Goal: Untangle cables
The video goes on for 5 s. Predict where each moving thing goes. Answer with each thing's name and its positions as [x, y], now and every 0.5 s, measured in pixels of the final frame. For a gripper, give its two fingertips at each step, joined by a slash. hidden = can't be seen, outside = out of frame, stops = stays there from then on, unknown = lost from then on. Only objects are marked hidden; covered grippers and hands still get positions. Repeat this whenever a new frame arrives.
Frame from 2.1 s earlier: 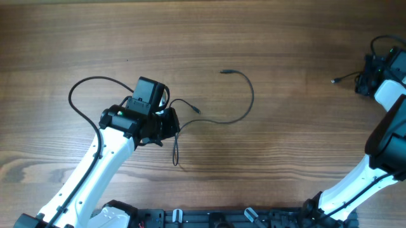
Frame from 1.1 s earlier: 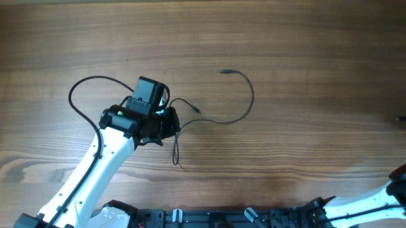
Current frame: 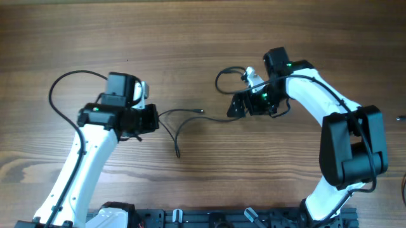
long black cable: [203, 118] [203, 118] [203, 118] [203, 118] [237, 100] [269, 85] [292, 85] [316, 85] [330, 85] stops
robot's left gripper: [155, 122]/[157, 122] [134, 122]/[139, 120] [128, 123]/[142, 119] stops
robot's right gripper: [229, 117]/[250, 114] [200, 156]/[214, 139] [162, 163]/[169, 149] [161, 146]/[161, 146] [218, 105]/[218, 105] [325, 80]/[325, 80] outside outside [295, 45]/[316, 47] [320, 67]/[353, 60] [309, 83]/[332, 72]

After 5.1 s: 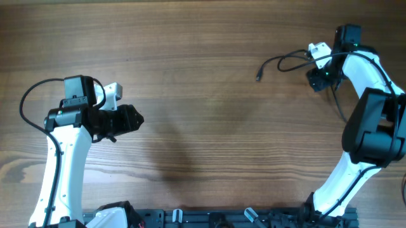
long black cable: [330, 85] [334, 85] [367, 62] hidden [397, 143] stops
robot's left gripper: [129, 124]/[143, 120] [130, 125]/[144, 121] [130, 125]/[144, 121] [130, 125]/[144, 121] [130, 125]/[144, 121] [130, 125]/[144, 120] [135, 126]/[148, 123] [131, 125]/[146, 123] [123, 142]/[146, 147] [121, 147]/[144, 152] [120, 147]/[143, 152]
robot's right gripper: [312, 85]/[328, 77] [338, 90]/[339, 90] [390, 22]/[390, 22] outside outside outside [287, 64]/[310, 64] [287, 93]/[320, 92] [333, 127]/[389, 115] [360, 226]/outside [309, 190]/[348, 184]

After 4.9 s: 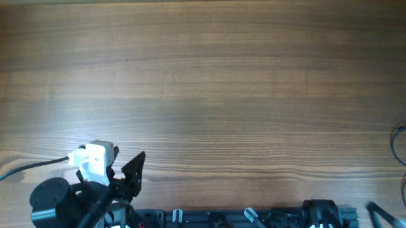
robot's left gripper: [120, 147]/[143, 152] [120, 147]/[144, 152] [119, 146]/[143, 152] [117, 144]/[144, 150] [114, 142]/[146, 149] [111, 141]/[148, 150] [110, 139]/[148, 149] [105, 139]/[143, 146] [104, 138]/[143, 145] [107, 126]/[145, 136] [119, 129]/[151, 134]
robot's right gripper: [323, 206]/[367, 201] [299, 154]/[342, 135] [279, 131]/[316, 112] [274, 127]/[307, 113] [275, 126]/[306, 116] [272, 129]/[301, 123] [273, 129]/[302, 123] [273, 128]/[303, 122] [286, 121]/[320, 115] stops

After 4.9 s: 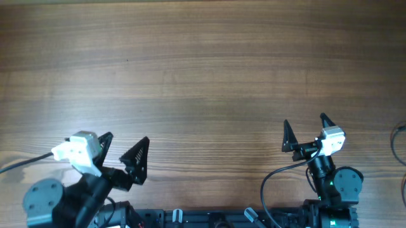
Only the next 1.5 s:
robot's left gripper: [113, 132]/[147, 137] [136, 111]/[165, 126] [102, 115]/[136, 115] [108, 122]/[140, 120]

